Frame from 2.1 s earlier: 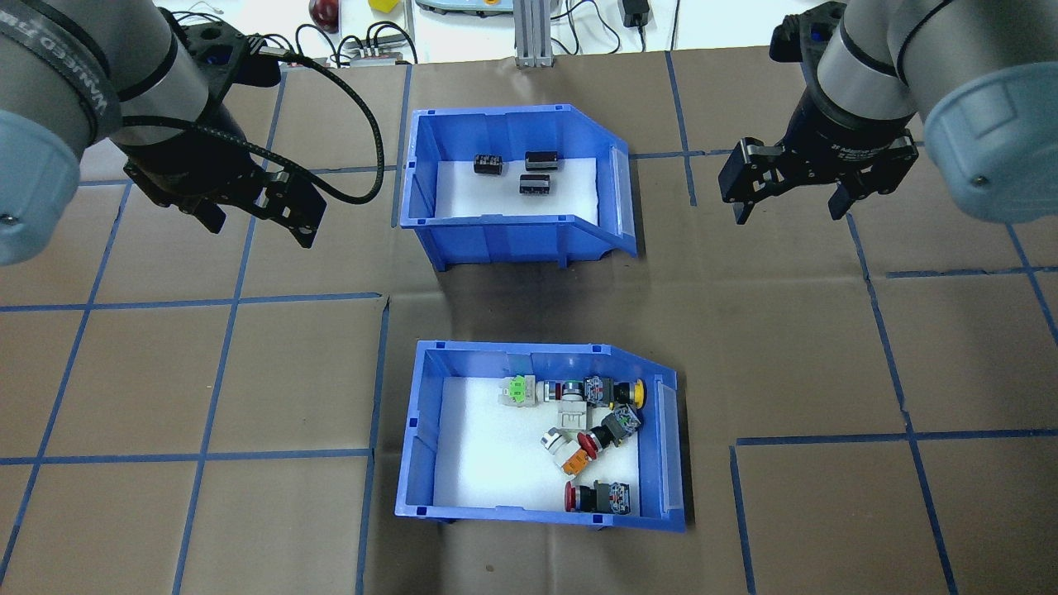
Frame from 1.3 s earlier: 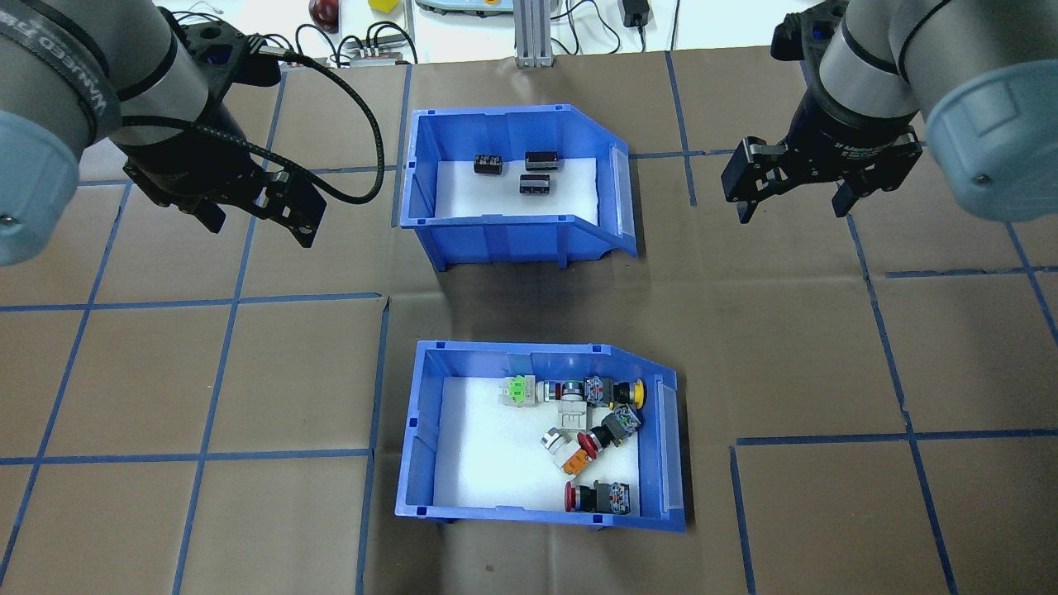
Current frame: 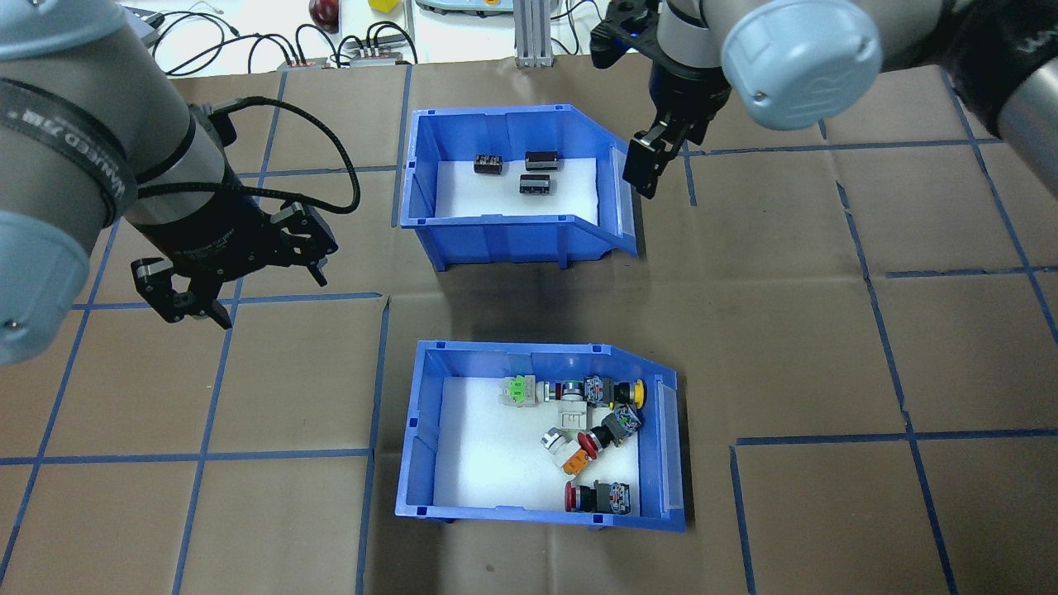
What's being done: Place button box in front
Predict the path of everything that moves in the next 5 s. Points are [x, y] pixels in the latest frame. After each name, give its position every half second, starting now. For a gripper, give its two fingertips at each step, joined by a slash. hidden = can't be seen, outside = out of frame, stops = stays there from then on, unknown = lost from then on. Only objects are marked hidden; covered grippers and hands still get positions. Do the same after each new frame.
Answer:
blue bin with black capacitors: [519, 187] [519, 187] [519, 187] [519, 187] [519, 187] [520, 183] [528, 156] [623, 108] [732, 103] [816, 136] [832, 176]
blue bin with push buttons: [541, 435] [541, 435] [541, 435] [541, 435] [541, 435] [541, 435] [541, 435] [538, 418] [526, 335] [512, 217] [527, 167]
robot's left gripper: [232, 322]/[318, 283] [306, 444]/[358, 365] [410, 530]/[429, 442] [458, 556]/[470, 471] [474, 553]/[485, 472] [497, 524]/[500, 484] [517, 518]/[517, 509] [521, 506]/[521, 506] [484, 417]/[484, 417] [481, 271]/[481, 271] [507, 217]/[507, 217]
robot's right gripper: [642, 192]/[687, 142] [584, 207]/[602, 149] [525, 221]/[532, 162] [489, 234]/[494, 177] [489, 245]/[491, 215] [506, 229]/[506, 224] [512, 198]/[512, 195] [614, 136]/[614, 133] [747, 127]/[747, 124] [814, 181]/[815, 178] [837, 230]/[837, 227]

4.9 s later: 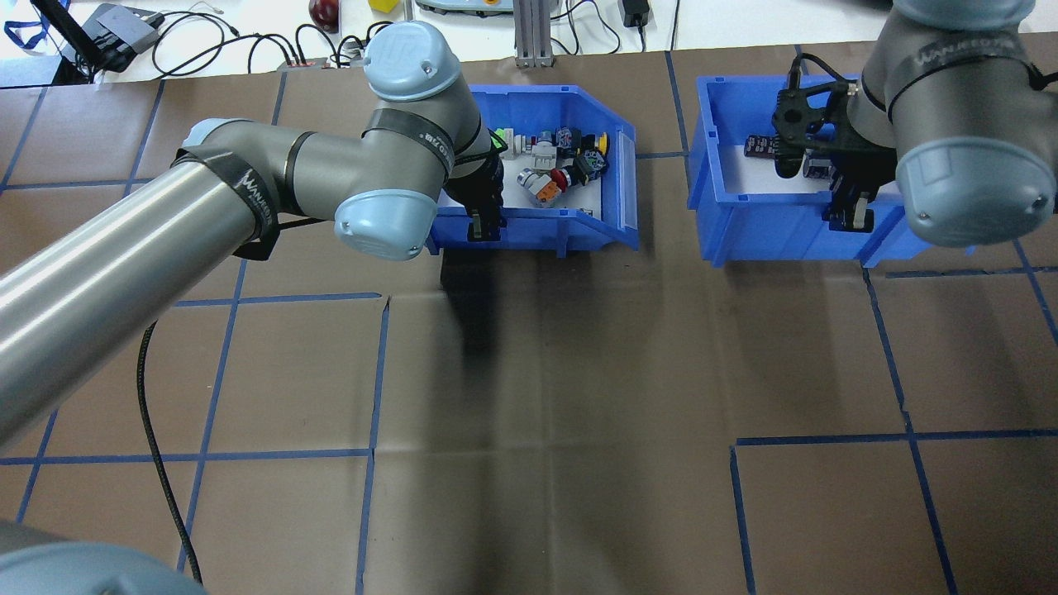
blue bin with black capacitors: [828, 169] [839, 191] [841, 197] [842, 199] [846, 206] [851, 220] [850, 256] [829, 287] [790, 316] [724, 332] [650, 341]
robot's left gripper: [501, 225]/[501, 225] [515, 210]/[515, 210] [521, 218]/[521, 216] [523, 226]/[523, 222] [521, 236]/[524, 211] [518, 243]/[522, 196] [496, 234]/[507, 182] [375, 250]/[423, 193] [246, 278]/[326, 247] [201, 254]/[283, 264] [203, 250]/[287, 257]
robot's right gripper: [832, 219]/[832, 216] [854, 247]/[854, 243] [857, 253]/[857, 249] [859, 254]/[858, 250] [864, 257]/[864, 253] [883, 275]/[882, 271] [880, 320]/[879, 316] [859, 360]/[859, 355] [808, 386]/[807, 380] [732, 406]/[732, 400] [647, 413]/[647, 407]

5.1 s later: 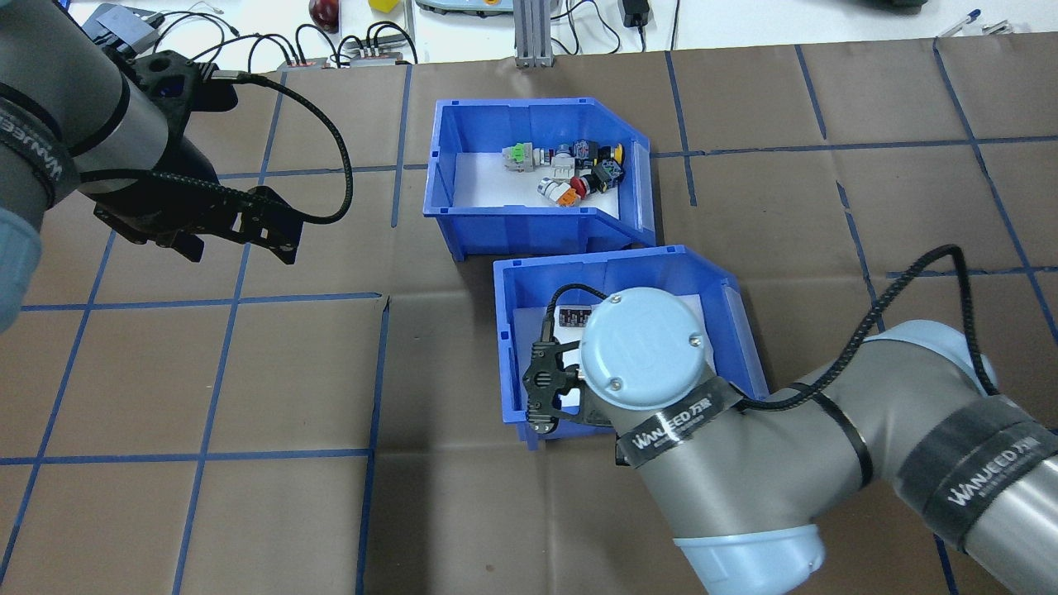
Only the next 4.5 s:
blue bin with black capacitors: [628, 344] [605, 352] [605, 360] stops
robot's left gripper: [204, 252]/[289, 256] [225, 254]/[313, 265] [257, 232]/[341, 242] [264, 235]/[348, 245] [258, 265]/[343, 274] stops
robot's right gripper: [629, 414]/[629, 408] [601, 423]/[601, 413] [594, 458]/[600, 383] [595, 445]/[603, 367] [631, 393]/[648, 315] [700, 308]/[745, 244] [727, 251]/[807, 225] [743, 206]/[833, 199] [756, 204]/[846, 200] [756, 204]/[847, 200]

